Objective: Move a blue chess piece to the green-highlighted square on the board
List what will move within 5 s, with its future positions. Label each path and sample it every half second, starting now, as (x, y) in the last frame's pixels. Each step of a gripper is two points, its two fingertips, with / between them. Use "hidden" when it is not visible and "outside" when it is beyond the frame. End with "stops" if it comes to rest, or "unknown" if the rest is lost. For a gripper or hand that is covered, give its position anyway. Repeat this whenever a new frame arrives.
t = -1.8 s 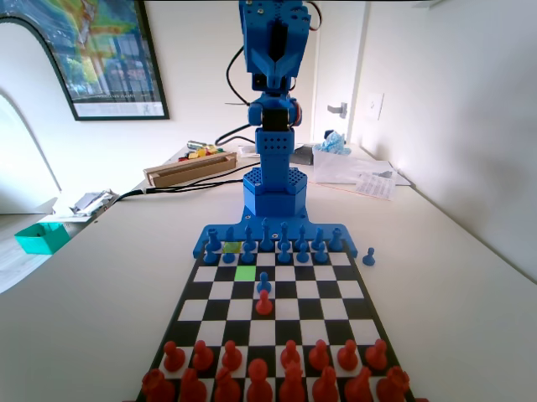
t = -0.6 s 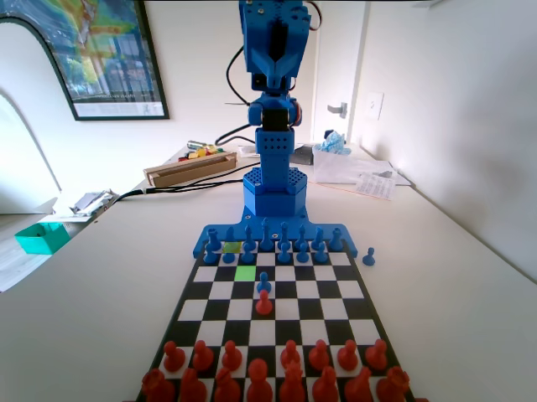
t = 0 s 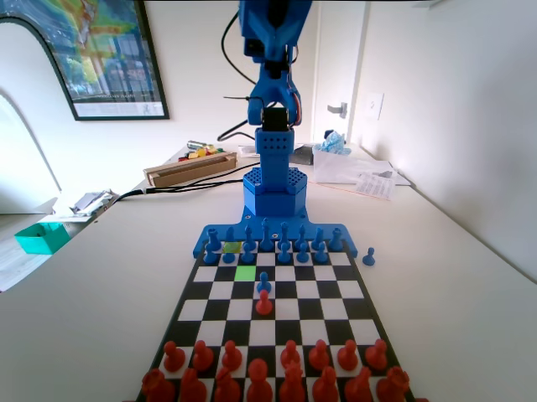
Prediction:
gripper: (266, 79)/(266, 79) (201, 116)/(201, 116) (157, 180)/(157, 180) (176, 223)/(176, 223) (218, 235)/(218, 235) (238, 230)/(239, 231) (231, 227)/(235, 229) (228, 233)/(234, 236) (229, 236)/(235, 239) stops

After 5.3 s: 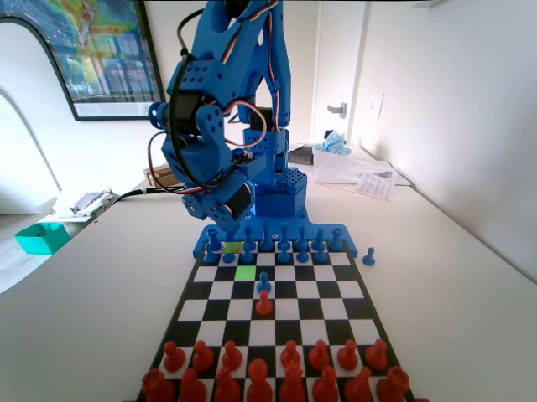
blue chess knight: (230, 239) (230, 239) (230, 239) (230, 239) (230, 239) (231, 238) (229, 233) (221, 230) (222, 253) (236, 271) (240, 269)
gripper: (231, 241)/(236, 243) (228, 245)/(234, 247) (228, 248)/(234, 251) (228, 249)/(234, 251) (229, 249)/(234, 251) (231, 246)/(231, 247) (232, 238)/(232, 238) (218, 233)/(219, 233) (222, 264)/(223, 264) (239, 278)/(240, 279) (246, 269)/(247, 269)

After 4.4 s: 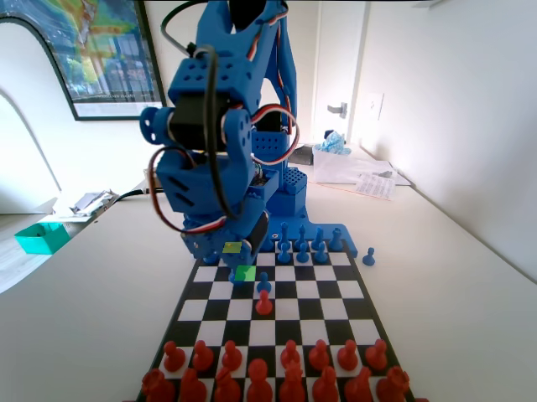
gripper: (235, 278)/(236, 278) (246, 272)/(247, 272) (245, 268)/(246, 268) (242, 275)/(243, 275) (243, 274)/(244, 274) (239, 273)/(253, 278) (216, 260)/(217, 260) (215, 191)/(215, 191) (235, 147)/(235, 147) (262, 118)/(262, 118) (270, 99)/(270, 99)

